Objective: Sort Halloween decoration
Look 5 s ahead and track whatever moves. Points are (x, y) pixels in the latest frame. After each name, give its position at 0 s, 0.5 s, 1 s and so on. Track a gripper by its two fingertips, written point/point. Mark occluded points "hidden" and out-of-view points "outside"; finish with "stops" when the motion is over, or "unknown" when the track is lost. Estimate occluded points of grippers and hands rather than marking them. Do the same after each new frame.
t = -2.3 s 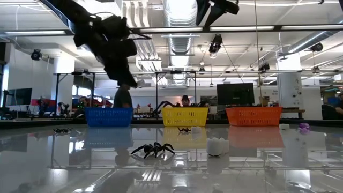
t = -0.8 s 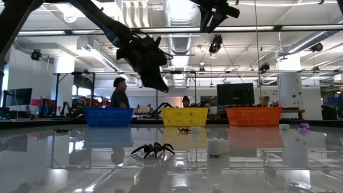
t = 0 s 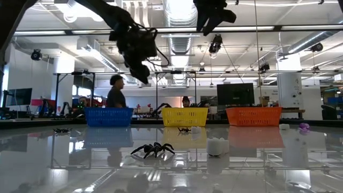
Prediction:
robot's left gripper: (145, 81)/(143, 77) (119, 68)/(117, 63) (106, 55)/(103, 50) (104, 53)/(101, 47) (108, 56)/(106, 50) (111, 55)/(109, 50) (113, 55)/(111, 49) (114, 54)/(112, 49) (116, 54)/(115, 48) stops
robot's right gripper: (198, 33)/(204, 36) (213, 50)/(220, 52) (259, 65)/(268, 63) (287, 84)/(299, 83) (300, 107)/(313, 106) (297, 122)/(311, 121) (299, 128)/(313, 129) (301, 130)/(316, 130) (306, 130)/(311, 130) (310, 130)/(312, 130) (302, 128)/(312, 128)

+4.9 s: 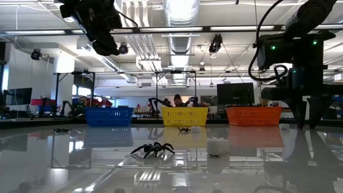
small purple toy: hidden hidden hidden (301, 123) (284, 111) (268, 99) (264, 98) hidden hidden hidden hidden
robot's left gripper: (117, 53)/(115, 48) (119, 53)/(117, 47) (119, 52)/(118, 47) (119, 52)/(118, 47) (120, 52)/(118, 47) (119, 57)/(118, 53) (119, 58)/(118, 53) (117, 58)/(117, 54) (107, 62)/(106, 57) (97, 60)/(96, 54) (95, 59)/(92, 53)
robot's right gripper: (304, 129)/(314, 129) (297, 127)/(308, 126) (305, 129)/(308, 128) (309, 128)/(309, 128) (278, 107)/(278, 107) (263, 95)/(263, 95) (261, 103)/(262, 103) (253, 103)/(257, 102) (244, 85)/(248, 86) (238, 77)/(243, 78) (219, 67)/(226, 71)

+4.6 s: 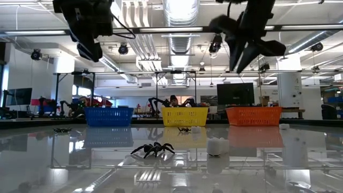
robot's left gripper: (96, 60)/(94, 54) (95, 58)/(92, 52) (93, 57)/(91, 52) (93, 57)/(90, 51) (90, 58)/(88, 52) stops
robot's right gripper: (233, 72)/(238, 74) (215, 70)/(223, 75) (199, 76)/(208, 83) (191, 62)/(200, 69) (208, 65)/(219, 72) (208, 62)/(219, 70) (210, 64)/(220, 72) (211, 66)/(222, 73) (212, 66)/(225, 72) (229, 68)/(241, 74) (220, 70)/(231, 76)

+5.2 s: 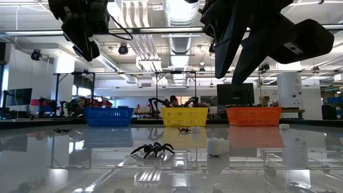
robot's right gripper: (221, 70)/(232, 76) (220, 68)/(231, 75) (220, 67)/(232, 74) (217, 75)/(228, 82) (214, 71)/(235, 83) (205, 68)/(241, 89) (180, 60)/(214, 83) (164, 47)/(199, 75) (170, 44)/(204, 74) (178, 66)/(224, 91) (175, 125)/(235, 147)

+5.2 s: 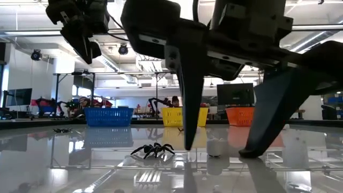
white toy teeth: (218, 146) (227, 147) (220, 132) (201, 100) (184, 78) (187, 82) (191, 96) (193, 103) hidden hidden hidden
robot's left gripper: (89, 61)/(85, 56) (88, 61)/(85, 56) (88, 61)/(85, 56) (88, 63)/(85, 58) (87, 67)/(85, 64) (87, 67)/(85, 64) (87, 68)/(86, 63) (87, 68)/(86, 63) (87, 68)/(86, 64) (80, 66)/(80, 60) (77, 62)/(76, 56)
robot's right gripper: (197, 138)/(251, 150) (213, 145)/(243, 150) (219, 138)/(221, 139) (202, 87)/(203, 88) (182, 73)/(182, 73) (184, 84)/(185, 85) (194, 98)/(194, 98) (195, 102)/(195, 102) (193, 102)/(197, 102) (187, 98)/(190, 100) (195, 95)/(197, 97)

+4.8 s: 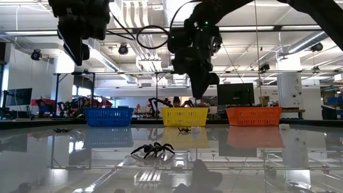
white toy teeth: (196, 130) (196, 130) (196, 130) (196, 130) (197, 130) (201, 130) (203, 118) (195, 100) stops
robot's left gripper: (78, 63)/(77, 58) (76, 62)/(75, 56) (78, 62)/(75, 56) (78, 63)/(75, 58) (79, 63)/(76, 58) (79, 63)/(76, 58) (79, 63)/(77, 58) (80, 63)/(77, 58) (81, 65)/(79, 60) (87, 66)/(87, 62) (87, 66)/(88, 62)
robot's right gripper: (196, 97)/(198, 99) (195, 93)/(198, 96) (192, 94)/(202, 96) (193, 112)/(204, 112) (190, 132)/(201, 131) (203, 133)/(205, 133) (204, 114)/(204, 114) (194, 98)/(194, 98) (189, 98)/(190, 98) (192, 98)/(193, 98) (192, 102)/(193, 102)

